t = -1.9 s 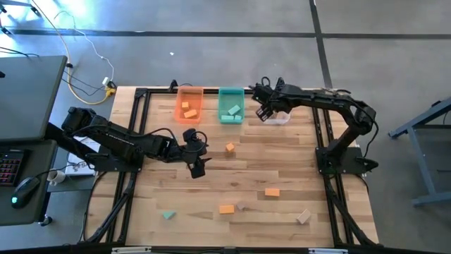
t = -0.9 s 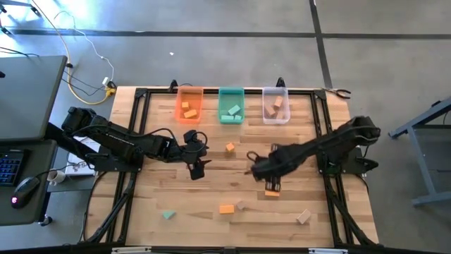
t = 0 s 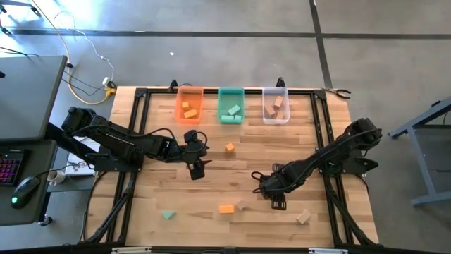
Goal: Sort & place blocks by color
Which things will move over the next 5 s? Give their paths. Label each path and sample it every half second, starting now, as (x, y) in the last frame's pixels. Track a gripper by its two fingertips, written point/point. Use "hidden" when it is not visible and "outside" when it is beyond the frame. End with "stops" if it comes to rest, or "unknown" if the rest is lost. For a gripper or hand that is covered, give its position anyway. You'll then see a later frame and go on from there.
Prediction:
orange rectangular block: hidden hidden hidden (249, 177) (239, 162) (234, 153) (231, 143) (230, 137) (229, 134) stops
robot's left gripper: (209, 149)/(211, 160) (209, 149)/(212, 160) (211, 149)/(214, 160) (219, 150)/(221, 162) (224, 149)/(225, 161) (228, 149)/(230, 158) (228, 139)/(231, 146) (227, 131)/(231, 137) (228, 133)/(230, 136) stops
robot's right gripper: (273, 196)/(273, 186) (275, 197)/(275, 188) (271, 191)/(271, 187) (253, 181)/(254, 176) (240, 166)/(242, 161) (236, 157)/(237, 151) (235, 146)/(237, 140) (232, 141)/(234, 136) (232, 138)/(234, 132) stops

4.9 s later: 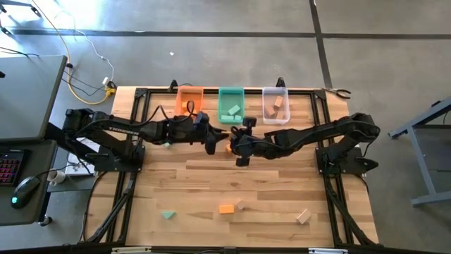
orange rectangular block: (228, 133) (228, 133) (228, 133) (224, 128) (218, 122) hidden hidden (189, 113) stops
robot's left gripper: (227, 134)/(228, 136) (227, 134)/(228, 135) (227, 134)/(228, 135) (224, 132)/(225, 133) (208, 114)/(210, 116) (190, 99)/(192, 99) (185, 97)/(188, 98) (185, 102)/(190, 106) (178, 122)/(182, 127) (171, 134)/(174, 140) (167, 133)/(171, 138)
robot's right gripper: (231, 138)/(232, 133) (231, 139)/(232, 131) (231, 137)/(233, 128) (231, 136)/(234, 125) (231, 136)/(235, 125) (232, 135)/(236, 124) (238, 120)/(242, 110) (252, 121)/(256, 111) (250, 129)/(254, 120) stops

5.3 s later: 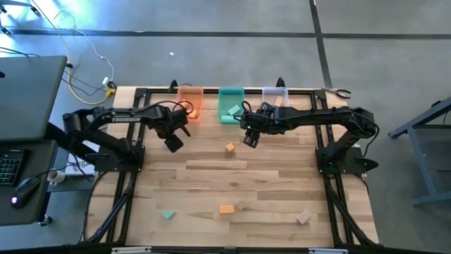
teal rectangular block: (171, 142) hidden hidden hidden (199, 163) (205, 164) (214, 165) (219, 164) hidden hidden hidden
robot's left gripper: (166, 136)/(170, 141) (165, 141)/(169, 146) (165, 143)/(168, 147) (171, 151)/(173, 154) (191, 163)/(192, 165) (209, 173)/(207, 175) (215, 172)/(212, 174) (220, 168)/(216, 170) (223, 164)/(219, 168) (222, 154)/(221, 161) (210, 150)/(211, 157)
robot's right gripper: (249, 129)/(253, 120) (249, 129)/(253, 120) (249, 129)/(253, 120) (241, 139)/(244, 128) (232, 152)/(232, 141) (226, 167)/(220, 156) (224, 171)/(217, 160) (221, 170)/(215, 160) (220, 166)/(219, 164) (226, 153)/(226, 151) (233, 115)/(233, 114)

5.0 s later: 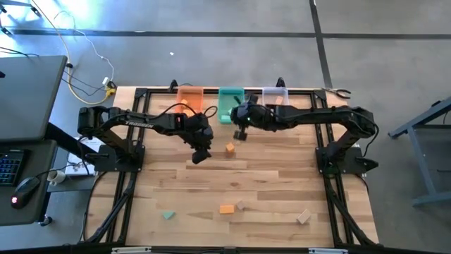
robot's left gripper: (210, 150)/(211, 157) (207, 158)/(208, 165) (200, 163)/(201, 171) (194, 169)/(195, 178) (192, 170)/(193, 179) (193, 170)/(194, 179) (193, 170)/(194, 179) (194, 171)/(195, 179) (194, 170)/(195, 179) (200, 171)/(200, 180) (216, 159)/(217, 168)
robot's right gripper: (233, 115)/(233, 114) (233, 103)/(234, 101) (231, 105)/(232, 103) (230, 107)/(233, 101) (233, 130)/(236, 124) (232, 145)/(235, 138) (224, 143)/(229, 137) (226, 146)/(232, 141) (228, 149)/(232, 145) (226, 152)/(229, 148) (224, 151)/(225, 146)

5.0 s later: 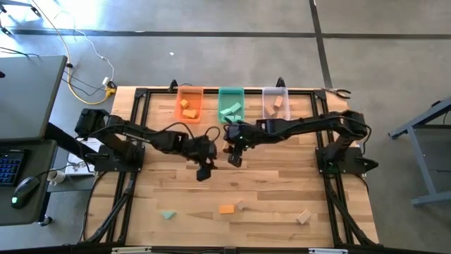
orange cube: (227, 147) (230, 138) (230, 139) (231, 138) (230, 138) (231, 138) (229, 133) (224, 126) (212, 116) hidden hidden
robot's left gripper: (216, 159)/(217, 168) (227, 154)/(225, 160) (232, 144)/(226, 148) (234, 137)/(229, 141) (233, 137)/(229, 141) (233, 139)/(230, 141) (233, 136)/(231, 139) (225, 126)/(226, 129) (209, 115)/(211, 117) (192, 107)/(195, 110) (185, 104)/(189, 108)
robot's right gripper: (224, 151)/(225, 146) (227, 143)/(227, 138) (229, 144)/(227, 138) (228, 144)/(226, 138) (227, 144)/(225, 138) (227, 143)/(225, 132) (235, 146)/(234, 134) (253, 156)/(255, 146) (268, 169)/(271, 158) (275, 181)/(279, 170) (286, 198)/(290, 187)

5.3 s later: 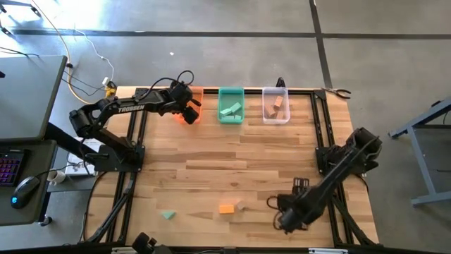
robot's left gripper: (183, 104)/(190, 110) (183, 103)/(190, 110) (183, 103)/(190, 110) (183, 103)/(190, 111) (188, 110)/(193, 119) (190, 117)/(194, 127) (194, 130)/(196, 141) (201, 141)/(203, 153) (215, 155)/(215, 167) (222, 170)/(222, 182) (226, 179)/(225, 192)
robot's right gripper: (297, 208)/(298, 196) (306, 223)/(301, 211) (306, 222)/(300, 212) (305, 221)/(303, 216) (285, 201)/(284, 196) (268, 165)/(269, 161) (262, 132)/(263, 128) (266, 109)/(268, 106) (271, 106)/(274, 104) stops

